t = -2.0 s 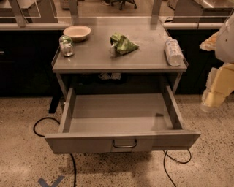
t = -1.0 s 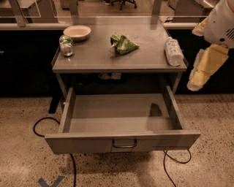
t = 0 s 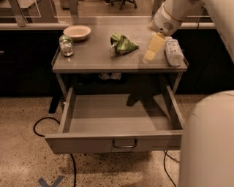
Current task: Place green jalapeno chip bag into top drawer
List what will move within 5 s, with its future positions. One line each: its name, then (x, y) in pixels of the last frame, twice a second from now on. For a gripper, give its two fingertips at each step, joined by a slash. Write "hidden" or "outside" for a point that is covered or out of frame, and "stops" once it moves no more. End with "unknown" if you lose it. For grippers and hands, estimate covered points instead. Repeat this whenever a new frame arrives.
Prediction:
green jalapeno chip bag: (123, 44) (123, 44) (123, 44) (117, 43) (117, 42) (118, 41) (118, 40) (117, 40) (113, 39) stops
robot gripper with yellow fingers: (146, 61)/(148, 28) (142, 58)/(144, 24) (129, 62)/(128, 31) (111, 65)/(108, 35) (110, 62)/(107, 33) (112, 60)/(112, 29) (115, 58)/(120, 27) (112, 59)/(117, 29) (103, 64)/(108, 34) stops

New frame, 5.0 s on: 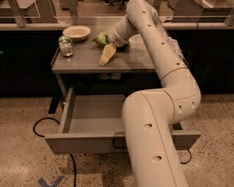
green jalapeno chip bag: (112, 39) (116, 41) (116, 41) (116, 41) (117, 42) (117, 42) (117, 42) (116, 43) (118, 43) (121, 43) (124, 41)
robot gripper with yellow fingers: (102, 64)/(107, 34) (101, 54)/(107, 22) (101, 54)/(107, 22) (101, 55)/(106, 26) (100, 52)/(104, 30) (101, 48)/(102, 34) (102, 43)/(102, 37) (103, 45)/(102, 39) (104, 44)/(104, 38) (107, 41)/(107, 35) (110, 38)/(109, 33)

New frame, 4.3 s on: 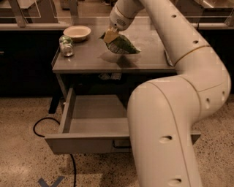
green jalapeno chip bag: (120, 44) (123, 42) (126, 40) (135, 39) (153, 36) (161, 37) (155, 48) (153, 61) (150, 76) (141, 95) (134, 111)
robot gripper with yellow fingers: (106, 41)/(106, 35) (109, 39)/(109, 33) (111, 37)/(111, 31) (120, 35)/(119, 29) (135, 31)/(134, 25) (142, 30)/(141, 23) (137, 38)/(136, 32) (136, 49)/(135, 42) (134, 64)/(133, 58) (125, 84)/(125, 78) (119, 101)/(119, 96)

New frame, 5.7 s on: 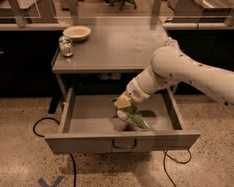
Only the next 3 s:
green jalapeno chip bag: (131, 115) (131, 109) (129, 110) (131, 111) (130, 113) (128, 115) (125, 117)
robot gripper with yellow fingers: (117, 106)/(117, 101) (118, 101)/(118, 96) (117, 102)/(116, 97) (118, 105)/(118, 100) (117, 106)/(118, 100) (116, 108)/(119, 99) (114, 109)/(119, 97)

